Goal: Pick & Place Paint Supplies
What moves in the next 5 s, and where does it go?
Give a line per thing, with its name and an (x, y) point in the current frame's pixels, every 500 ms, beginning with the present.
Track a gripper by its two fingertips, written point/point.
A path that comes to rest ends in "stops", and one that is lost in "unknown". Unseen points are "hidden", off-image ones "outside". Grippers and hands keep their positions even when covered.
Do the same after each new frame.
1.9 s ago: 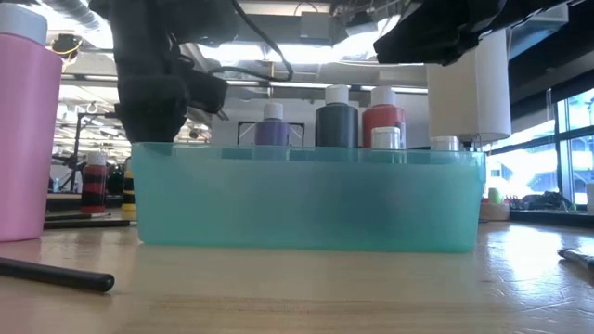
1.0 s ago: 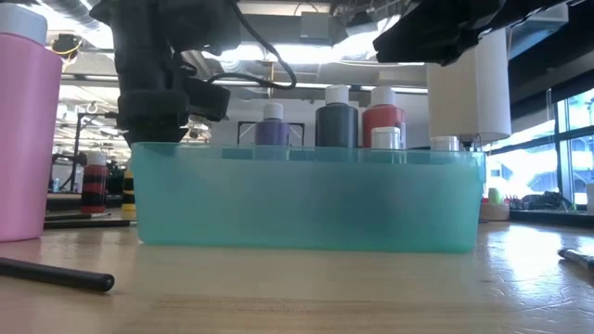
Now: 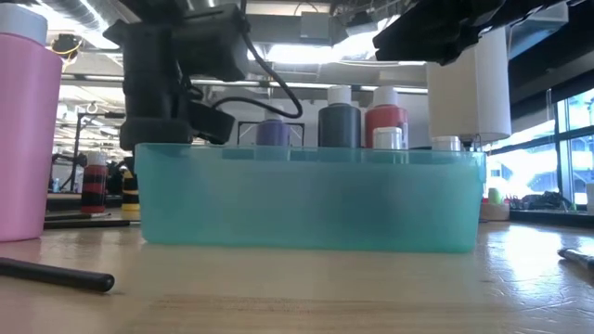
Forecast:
thin black paintbrush: (98, 224) (98, 224) (98, 224) (98, 223) (97, 222) (98, 213) (105, 189) (155, 77) (214, 18) hidden hidden
robot's left gripper: (163, 221)/(164, 223) (164, 221)/(165, 223) (159, 225)/(161, 227) (158, 230)/(159, 232) (157, 232)/(157, 232) (162, 223)/(162, 223) (162, 194)/(162, 194) (172, 109)/(172, 109) outside outside outside
robot's right gripper: (374, 47)/(377, 59) (374, 47)/(377, 59) (374, 47)/(377, 59) (373, 46)/(376, 58) (373, 46)/(376, 58) (373, 46)/(376, 58) (374, 47)/(376, 59) (373, 44)/(376, 57) (370, 7)/(367, 28) outside outside

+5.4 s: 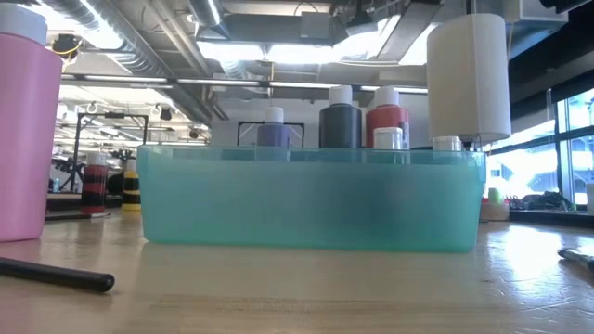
thin black paintbrush: (359, 2) (355, 3) (354, 4) (367, 6) (384, 7) (424, 3) (453, 11) (464, 55) (464, 88) (459, 96) (451, 97)
robot's left gripper: outside outside outside outside outside outside (271, 29)/(271, 32) (264, 61)/(263, 60) (268, 54)/(268, 50) stops
robot's right gripper: outside outside outside outside outside outside outside (457, 51)/(459, 51) (457, 80)/(458, 80) (454, 86)/(456, 86) (444, 89)/(445, 89)

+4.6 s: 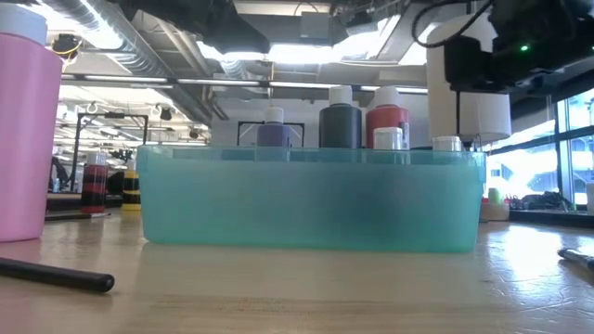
thin black paintbrush: (459, 96) (449, 97) (444, 102) (438, 111) (432, 115) (424, 117) (420, 127) hidden hidden hidden hidden
robot's left gripper: (270, 50)/(269, 45) (268, 53)/(267, 49) (268, 54)/(267, 49) (267, 55)/(266, 51) (266, 57)/(265, 52) (265, 59)/(263, 54) (262, 64)/(260, 58) (262, 64)/(259, 58) (262, 64)/(259, 58) (255, 46)/(251, 40) (230, 23)/(223, 17)
robot's right gripper: (452, 87)/(453, 87) (443, 89)/(445, 89) (439, 95)/(440, 95) (434, 104)/(435, 104) (427, 109)/(430, 109) (419, 111)/(422, 111) (413, 112)/(427, 112) (409, 112)/(427, 112) (397, 72)/(414, 73) outside outside

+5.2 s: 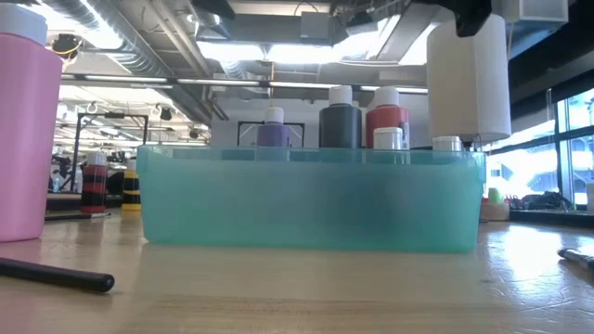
robot's left gripper: (233, 20)/(224, 14) (265, 71)/(257, 71) (274, 89)/(266, 87) (277, 97)/(269, 94) (289, 94)/(278, 89) (290, 97)/(277, 91) (285, 114)/(272, 109) (283, 128)/(270, 123) (283, 128)/(271, 124) (279, 128)/(274, 125) (276, 129)/(271, 127)

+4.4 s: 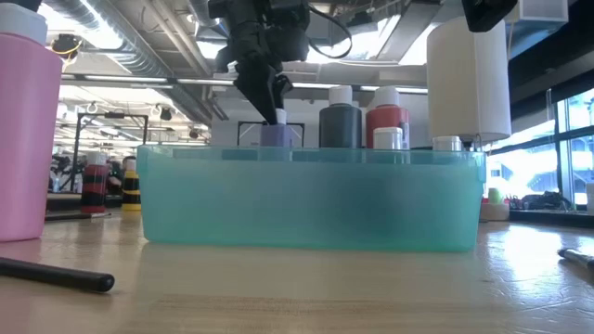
purple paint bottle: (276, 164) (272, 156) (268, 147) (250, 75) (270, 20) (309, 67) (334, 114) (341, 136) (344, 145) (353, 152) (354, 153)
robot's left gripper: (280, 128)/(273, 125) (277, 128)/(272, 126) (269, 108)/(265, 108) (247, 35)/(242, 31) outside outside (333, 68)/(325, 61) (339, 73)/(332, 68) (339, 83)/(334, 77) (342, 85)/(333, 77) (342, 80)/(333, 72)

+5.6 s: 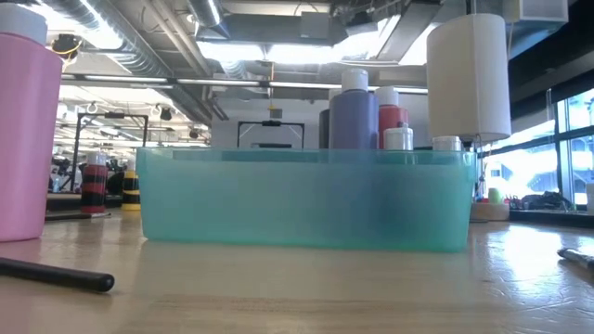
robot's right gripper: outside outside outside outside (556, 95)/outside (538, 171)/outside (513, 201)/outside (527, 211)/outside (549, 248)/outside (541, 246)/outside (521, 242)/outside

